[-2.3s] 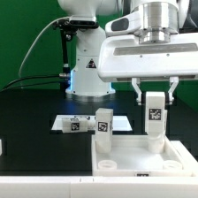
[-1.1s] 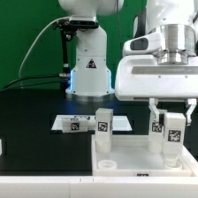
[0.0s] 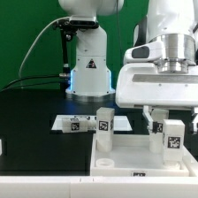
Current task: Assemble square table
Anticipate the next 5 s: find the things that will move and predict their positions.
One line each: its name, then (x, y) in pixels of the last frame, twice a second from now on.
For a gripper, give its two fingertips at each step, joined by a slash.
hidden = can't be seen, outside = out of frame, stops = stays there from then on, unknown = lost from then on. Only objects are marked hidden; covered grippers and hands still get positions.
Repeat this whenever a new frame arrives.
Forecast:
white table leg: (173, 144) (173, 144) (173, 144) (175, 145) (178, 147) (179, 148) stops
white square tabletop: (137, 156) (137, 156) (137, 156) (138, 157) (139, 159) stops
gripper: (159, 132)/(188, 133) (155, 126)/(195, 128) (152, 127)/(193, 129) (163, 127)/(181, 129) (165, 129)/(176, 133) (170, 128)/(177, 133) (168, 125)/outside (167, 130)/outside (176, 132)/(194, 134) (182, 131)/(193, 136) (181, 132)/(192, 138)

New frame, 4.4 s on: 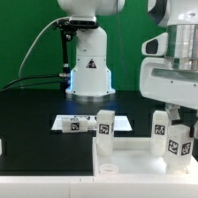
gripper: (179, 131)/(194, 136) (184, 132)/(191, 137) (167, 136)/outside (160, 135)/outside (167, 135)/(193, 138) (168, 135)/(182, 139) (168, 134)/(176, 139) (156, 130)/(193, 138) (162, 131)/outside (167, 132)/(193, 134) (171, 132)/(188, 135)

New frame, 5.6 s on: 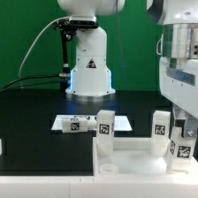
gripper: (183, 131)/(188, 136) (176, 130)/(196, 141) (165, 133)/outside (166, 133)/(196, 139) (173, 133)/(189, 138) (181, 133)/(185, 138) (178, 132)/(191, 141) (170, 133)/outside (164, 139)/(196, 146) (169, 141)/(185, 145) (172, 138)/(175, 144)

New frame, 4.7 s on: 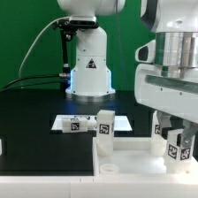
gripper: (170, 139)/(181, 145) (174, 138)/(174, 143) (176, 138)/(174, 143) (174, 134)/(176, 146) (168, 140)/(190, 150) (161, 143)/outside (168, 145)/(183, 149) (170, 144)/(173, 149) (172, 144)/(170, 150) (152, 128)/(151, 136) (152, 129)/(152, 138)

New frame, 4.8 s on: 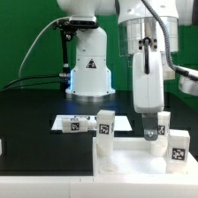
gripper: (152, 129)/(152, 138) (151, 129)/(152, 138) (115, 113)/(125, 116) (75, 108)/(94, 108) (58, 107)/(77, 106) (47, 108)/(58, 110) (46, 110)/(57, 114) (50, 108)/(60, 112) (60, 106)/(69, 112) (65, 106)/(73, 112) (72, 103)/(78, 112)

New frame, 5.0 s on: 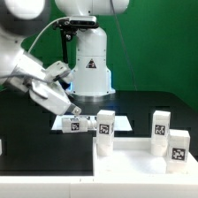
white table leg: (78, 125) (78, 125) (78, 125) (81, 125) (77, 114) (69, 113) (60, 112) (71, 114) (87, 115) (99, 120) (104, 129)
gripper: (72, 103)/(78, 112) (68, 109)/(72, 120) (68, 120)/(72, 133) (68, 124)/(71, 132) (63, 113)/(65, 118) (56, 109)/(59, 112) (47, 101)/(54, 102) (63, 106)/(72, 107) (99, 109)/(111, 109) (87, 101)/(101, 101) (99, 114)/(114, 116)

